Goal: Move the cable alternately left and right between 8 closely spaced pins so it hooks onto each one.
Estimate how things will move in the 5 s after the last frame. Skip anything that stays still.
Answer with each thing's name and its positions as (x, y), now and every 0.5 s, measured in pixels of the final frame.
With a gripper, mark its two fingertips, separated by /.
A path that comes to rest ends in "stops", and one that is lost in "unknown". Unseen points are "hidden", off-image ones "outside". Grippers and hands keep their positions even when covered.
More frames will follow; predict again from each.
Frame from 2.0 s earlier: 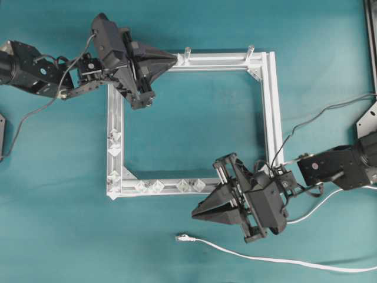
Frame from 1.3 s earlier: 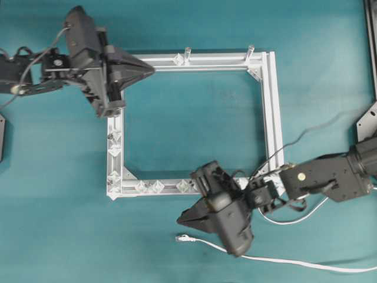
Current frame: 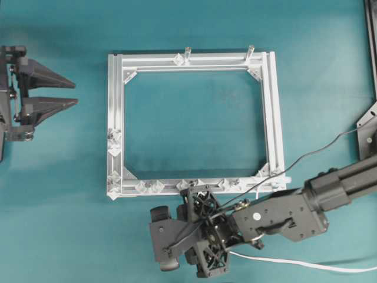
white cable: (297, 236) (297, 236) (298, 236) (301, 237) (308, 237) (311, 236) (311, 235) (309, 233) (307, 230) (306, 224) (306, 215)
right gripper: (196, 231)/(200, 246) (196, 233)/(199, 245) (197, 238)/(198, 242) (213, 235)/(213, 238) (246, 225)/(245, 227) (261, 218)/(260, 220) (266, 211)/(264, 212) (263, 198)/(261, 199) (260, 190)/(257, 191) (262, 175)/(260, 176) (264, 148)/(262, 148)

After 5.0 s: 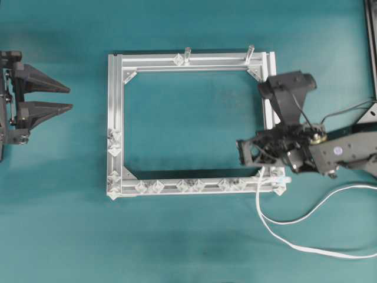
white cable: (306, 215) (303, 208) (299, 206) (302, 210) (303, 211) (303, 212) (303, 212) (303, 212) (302, 210) (298, 209) (297, 208)
left gripper: (70, 90)/(72, 106) (70, 90)/(72, 106) (70, 90)/(72, 106) (70, 91)/(72, 106) (70, 91)/(72, 107) (70, 91)/(72, 107) (70, 91)/(72, 107) (70, 91)/(72, 107) (69, 91)/(72, 107) (61, 89)/(64, 105) (51, 91)/(53, 107)
right gripper: (266, 149)/(264, 150) (241, 131)/(239, 132) (215, 134)/(213, 135) (217, 167)/(214, 168) (220, 190)/(218, 190) (220, 198)/(217, 199) (220, 198)/(217, 199) (220, 198)/(217, 199) (224, 215)/(221, 216) (220, 238)/(218, 239) (211, 243)/(208, 244)

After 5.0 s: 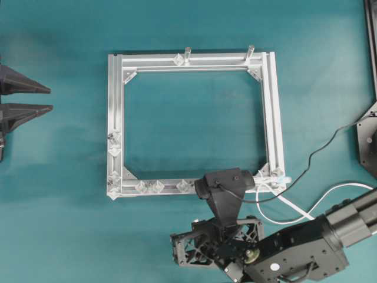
white cable: (297, 208) (295, 208) (294, 208) (293, 208) (293, 208) (293, 208) (291, 206) (288, 202) (285, 200) (280, 199) (280, 201)
right gripper: (211, 243)/(209, 244) (194, 235)/(191, 236) (190, 222)/(187, 222) (186, 209)/(183, 209) (183, 197)/(180, 198) (182, 195)/(180, 195) (179, 182)/(176, 183) (170, 154)/(168, 155) (159, 144)/(157, 145) (140, 150)/(138, 151) (138, 172)/(136, 172)

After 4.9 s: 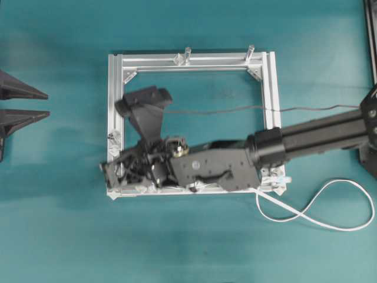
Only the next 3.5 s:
white cable: (280, 201) (279, 202) (278, 202) (277, 202) (271, 202) (263, 202) (259, 200) (257, 199)
left gripper: (48, 97)/(50, 113) (48, 100)/(50, 116) (48, 102)/(50, 118) (48, 103)/(50, 119) (49, 104)/(50, 121) (49, 109)/(49, 125) (49, 111)/(49, 128) (49, 111)/(49, 129)
right gripper: (138, 169)/(135, 169) (140, 186)/(138, 187) (142, 198)/(139, 199) (142, 202)/(139, 203) (132, 217)/(130, 218) (114, 229)/(112, 230) (97, 213)/(95, 214) (88, 195)/(85, 196)

